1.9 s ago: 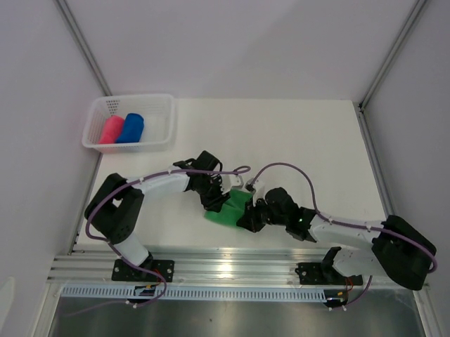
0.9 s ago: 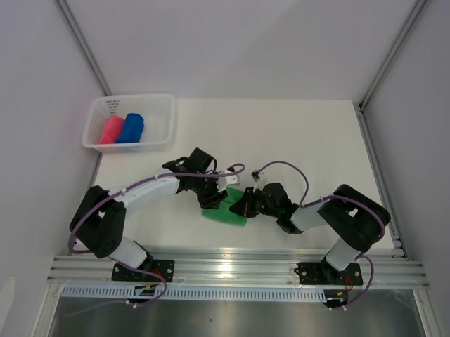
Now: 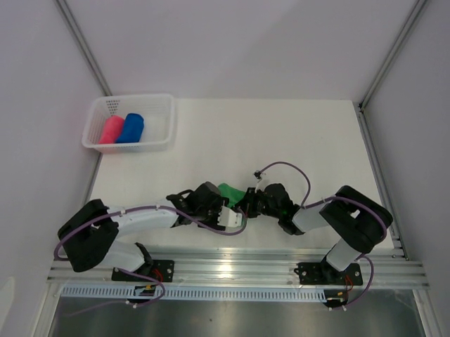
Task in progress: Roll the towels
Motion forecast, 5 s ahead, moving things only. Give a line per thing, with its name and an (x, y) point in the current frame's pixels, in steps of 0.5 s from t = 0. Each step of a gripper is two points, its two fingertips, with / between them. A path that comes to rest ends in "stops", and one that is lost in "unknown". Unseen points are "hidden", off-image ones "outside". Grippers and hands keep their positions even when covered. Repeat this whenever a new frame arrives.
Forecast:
green towel: (226, 204) (227, 211) (225, 219) (221, 225) (221, 225) (221, 225) (225, 225) (230, 226) (232, 226) (232, 225) (233, 222)
robot's left gripper: (217, 205)/(215, 221) (218, 209)/(218, 210) (210, 225)/(209, 226) (211, 226)/(211, 228) (211, 226)/(211, 229) (211, 225)/(210, 230) (210, 225)/(208, 233) (210, 223)/(209, 232) (209, 234)/(209, 234) (210, 225)/(210, 235) (212, 208)/(214, 218)
robot's right gripper: (231, 208)/(231, 208) (234, 210)/(235, 210) (240, 226)/(243, 219) (236, 239)/(240, 226) (232, 237)/(236, 221) (233, 243)/(237, 228) (234, 236)/(235, 236) (244, 234)/(244, 234) (246, 234)/(246, 234) (249, 228)/(249, 228) (248, 228)/(248, 228)

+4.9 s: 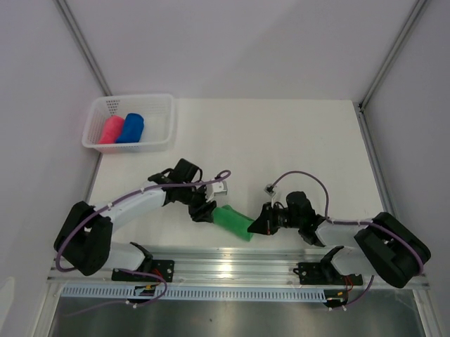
robot's left gripper: (211, 210)/(213, 221) (218, 194)/(220, 206) (220, 209)/(221, 210) (221, 209)/(221, 209) (221, 209)/(221, 209) (221, 209)/(221, 209) (218, 204)/(220, 207) (217, 190)/(220, 196) (231, 209)/(228, 225) (236, 209)/(231, 225) (238, 209)/(234, 223)
robot's right gripper: (248, 228)/(248, 228) (247, 225)/(247, 225) (247, 224)/(247, 224) (252, 216)/(258, 215) (245, 220)/(247, 219) (233, 213)/(234, 212) (237, 210)/(237, 210) (238, 209)/(238, 209) (238, 209)/(238, 209) (239, 208)/(239, 208) (243, 207)/(244, 207)

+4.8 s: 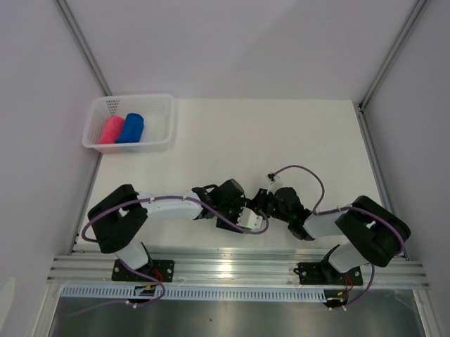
green towel: hidden (231, 218) (226, 210) (200, 159) (160, 110) (155, 117) (154, 128) (155, 133) stops
robot's left gripper: (237, 209)/(233, 225) (237, 212)/(235, 222) (233, 209)/(232, 218) (206, 163)/(211, 169) (153, 107)/(161, 109) (154, 117)/(161, 117) (150, 131)/(158, 131) (153, 140)/(161, 139) (151, 140)/(164, 139) (148, 133)/(162, 132) (148, 133)/(162, 132)
robot's right gripper: (240, 208)/(241, 208) (257, 197)/(258, 197) (275, 199)/(276, 200) (276, 203)/(278, 204) (275, 203)/(277, 203) (261, 172)/(263, 172) (266, 163)/(267, 164) (272, 162)/(274, 163) stops

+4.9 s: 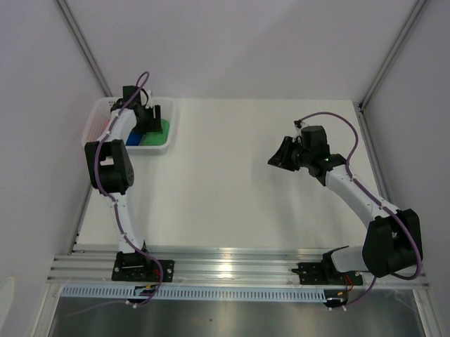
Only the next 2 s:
robot's left gripper: (147, 133)/(162, 132) (155, 125)/(172, 127) (184, 159)/(199, 170) (181, 192)/(193, 208) (178, 190)/(191, 207)
robot's right gripper: (269, 162)/(272, 163) (274, 159)/(278, 160) (289, 150)/(300, 153) (291, 151)/(302, 154) (292, 158)/(303, 160)

